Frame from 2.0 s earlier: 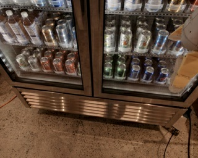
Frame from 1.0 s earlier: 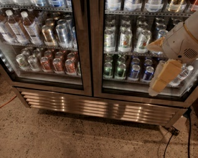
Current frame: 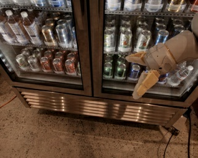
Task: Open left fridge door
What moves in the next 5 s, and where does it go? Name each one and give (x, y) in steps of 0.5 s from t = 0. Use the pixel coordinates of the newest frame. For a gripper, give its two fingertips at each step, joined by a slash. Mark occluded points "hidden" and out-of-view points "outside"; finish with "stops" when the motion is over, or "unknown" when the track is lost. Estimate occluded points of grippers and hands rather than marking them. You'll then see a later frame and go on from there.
robot gripper with yellow fingers: (126, 58)/(135, 98) (121, 62)/(134, 100) (116, 64)/(135, 102) (112, 67)/(131, 102) (116, 67)/(131, 105) (119, 72)/(133, 113) (118, 65)/(130, 108) (116, 59)/(128, 104) (116, 56)/(128, 103) (114, 51)/(126, 103) (113, 46)/(121, 102)

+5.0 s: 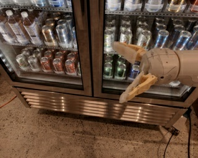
steel-framed glass fridge door: (46, 43) (58, 45) (63, 46) (58, 49) (56, 50) stops
robot gripper with yellow fingers: (113, 46)/(121, 102) (113, 46)/(121, 102) (113, 46)/(121, 102) (112, 46)/(121, 102) (106, 37)/(111, 91) (97, 24)/(97, 76) (87, 7)/(82, 56) (89, 14)/(84, 58) (91, 18)/(86, 60) (94, 22)/(90, 61) (97, 25)/(93, 62)

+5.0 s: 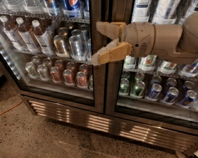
steel-framed glass fridge door: (56, 50) (56, 50) (56, 50) (62, 49) (68, 49) (68, 49) (68, 49) (67, 50) (64, 51) (45, 56) (20, 94)
robot gripper with yellow fingers: (97, 25)/(93, 62) (106, 12)/(98, 54) (105, 20)/(95, 60) (106, 27)/(92, 64) (108, 28)/(90, 61) (105, 29)/(89, 57) (105, 29)/(91, 47) (103, 30)/(93, 41) (94, 31)/(93, 42) (90, 36)/(90, 41) (88, 39)/(88, 42)

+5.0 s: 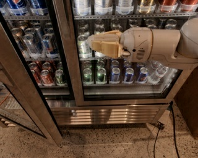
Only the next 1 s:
steel-framed glass fridge door: (20, 94) (40, 61) (66, 55)

